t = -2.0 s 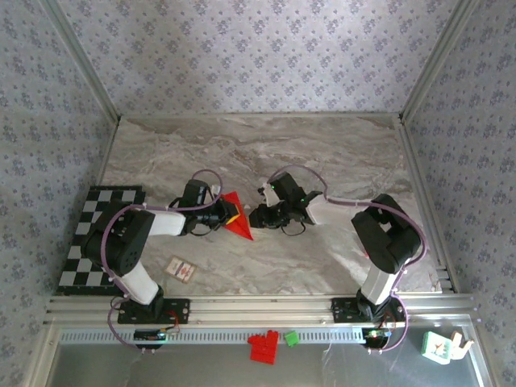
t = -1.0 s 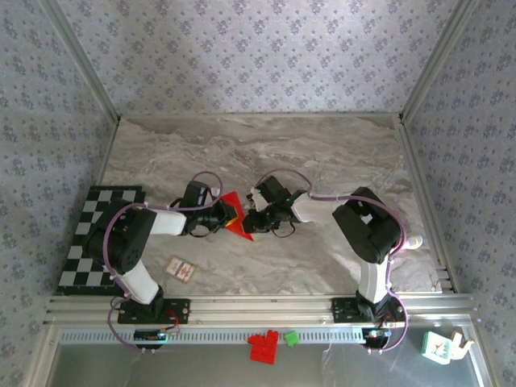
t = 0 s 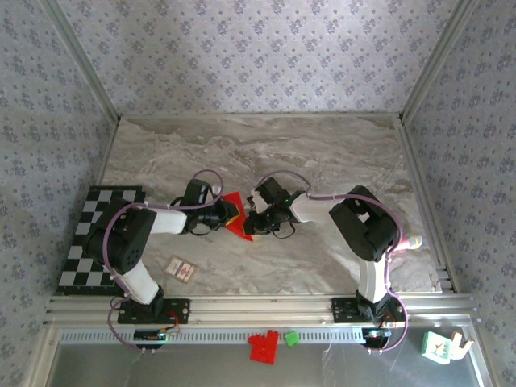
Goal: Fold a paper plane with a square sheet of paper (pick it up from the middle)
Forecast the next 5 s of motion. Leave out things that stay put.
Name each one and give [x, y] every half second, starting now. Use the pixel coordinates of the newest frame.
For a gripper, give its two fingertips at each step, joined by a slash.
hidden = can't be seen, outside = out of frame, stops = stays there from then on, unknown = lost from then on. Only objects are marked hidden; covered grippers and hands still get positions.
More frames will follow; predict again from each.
robot's right gripper: [245, 233]/[248, 233] [246, 234]/[248, 234] [246, 234]/[249, 234] [246, 234]/[249, 234] [248, 226]/[254, 226] [250, 235]/[253, 235] [251, 237]/[253, 237] [252, 237]/[253, 237] [252, 237]/[253, 237] [252, 237]/[253, 237] [252, 225]/[257, 226]

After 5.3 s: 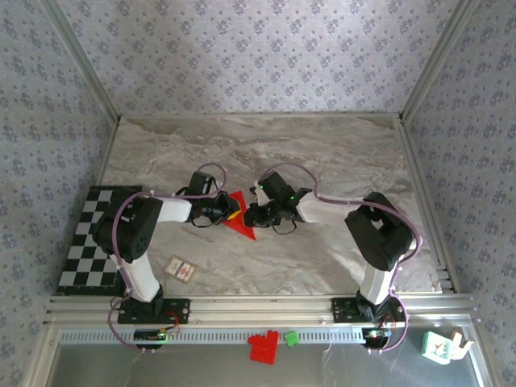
robot's right gripper: [245, 223]/[247, 223] [244, 226]/[245, 226] [247, 227]/[248, 227] [248, 228]/[249, 228] [247, 230]/[248, 230] [252, 237]/[253, 237] [253, 238]/[254, 238] [245, 224]/[245, 224] [248, 227]/[248, 227] stops

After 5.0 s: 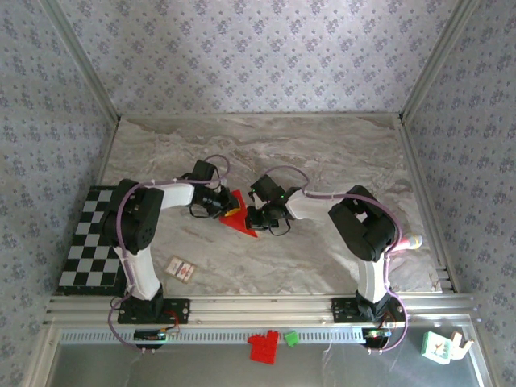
robot's left gripper: [236, 210]/[238, 209] [221, 197]/[223, 195] [209, 179]/[211, 177] [233, 201]/[234, 201] [231, 205]/[231, 205] stops
robot's right gripper: [250, 228]/[250, 228] [250, 228]/[250, 228] [250, 228]/[250, 228] [251, 228]/[251, 228] [248, 225]/[250, 225] [239, 218]/[239, 218] [241, 221]/[241, 221] [249, 227]/[250, 227] [256, 232]/[256, 232] [259, 232]/[259, 232] [262, 234]/[263, 234]

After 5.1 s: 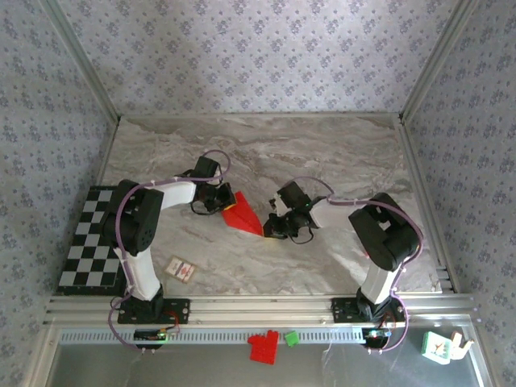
red folded paper: [241, 214] [240, 214] [239, 214] [238, 214] [238, 214] [236, 213] [233, 199] [230, 180] [229, 173] stops
robot's left gripper: [233, 205]/[233, 205] [234, 204]/[234, 204] [233, 205]/[235, 203] [223, 198]/[234, 191] [210, 215]/[221, 203] [211, 213]/[220, 200] [217, 202]/[224, 187] [229, 188]/[233, 177] [233, 181]/[234, 176] [233, 179]/[233, 177] [228, 180]/[228, 179]
robot's right gripper: [265, 236]/[266, 236] [258, 227]/[259, 227] [254, 228]/[255, 228] [250, 222]/[255, 223] [247, 209]/[254, 210] [244, 210]/[245, 210] [243, 194]/[243, 194] [236, 177]/[236, 177] [236, 173]/[236, 173] [236, 172]/[237, 174] [260, 163]/[270, 168]

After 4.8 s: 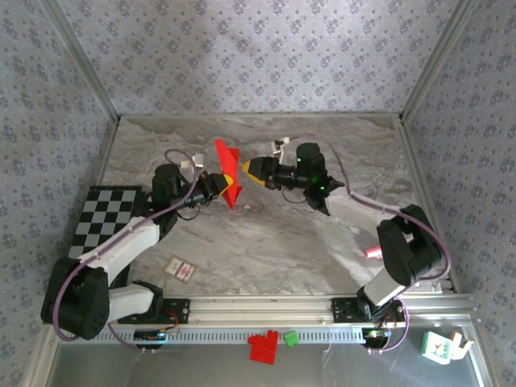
red folded paper: [230, 173] [220, 173] [222, 184] [231, 187] [234, 189] [238, 193] [242, 196] [245, 196] [248, 196] [254, 202] [261, 210]
robot's left gripper: [232, 181]/[232, 180] [224, 182]/[224, 182] [225, 191]/[226, 191] [229, 198]/[230, 200] [228, 199]/[234, 203] [242, 217]/[250, 219] [227, 208]/[236, 207] [224, 202]/[235, 199] [232, 203]/[243, 199] [253, 218]/[258, 214] [255, 219]/[257, 217]
robot's right gripper: [244, 168]/[249, 173] [278, 169]/[297, 172] [301, 175]/[326, 180] [312, 175]/[336, 184] [313, 174]/[336, 184] [315, 173]/[336, 185] [308, 176]/[329, 187] [298, 181]/[319, 191] [289, 183]/[309, 193] [275, 199]/[284, 204] [263, 215]/[266, 216]

